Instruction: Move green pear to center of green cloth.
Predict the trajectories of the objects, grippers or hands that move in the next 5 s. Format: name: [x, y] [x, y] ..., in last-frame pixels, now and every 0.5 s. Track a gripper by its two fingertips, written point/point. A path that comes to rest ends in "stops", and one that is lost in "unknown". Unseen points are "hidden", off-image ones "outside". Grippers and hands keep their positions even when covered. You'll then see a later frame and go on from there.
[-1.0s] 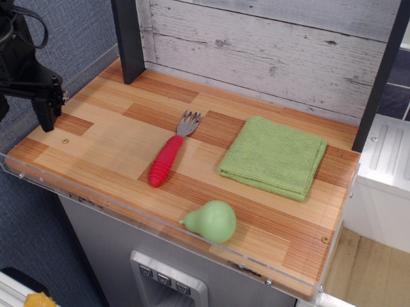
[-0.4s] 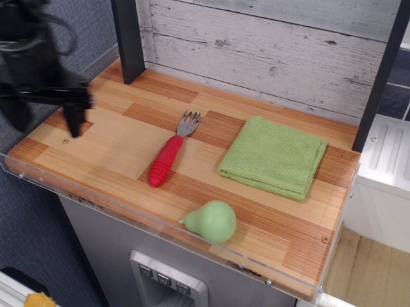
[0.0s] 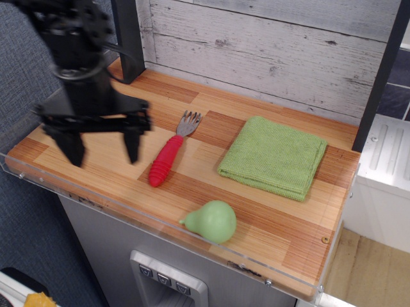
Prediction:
green pear: [211, 222] [211, 222] [211, 222] [211, 222] [211, 222] [211, 217] [220, 203] [237, 182] [254, 161] [269, 144] [274, 145]
black robot gripper: [78, 166]/[133, 162] [129, 204]/[184, 188] [170, 221]/[215, 191] [194, 228]/[235, 195] [211, 239]/[249, 206] [211, 244]/[247, 213] [220, 232]/[255, 203] [233, 209]/[271, 186] [245, 187]/[286, 169] [260, 169]/[300, 157] [260, 163]/[301, 153]

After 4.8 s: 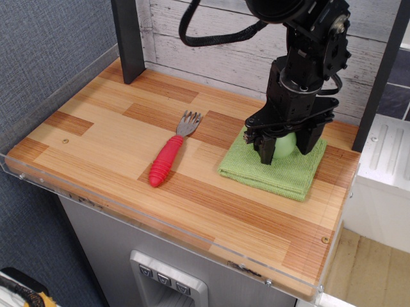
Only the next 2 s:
green pear: [275, 141] [273, 150] stops
black robot gripper: [266, 164]/[304, 154] [247, 154]/[292, 143] [213, 107]/[261, 94] [143, 87]/[192, 82] [86, 87]/[128, 88]

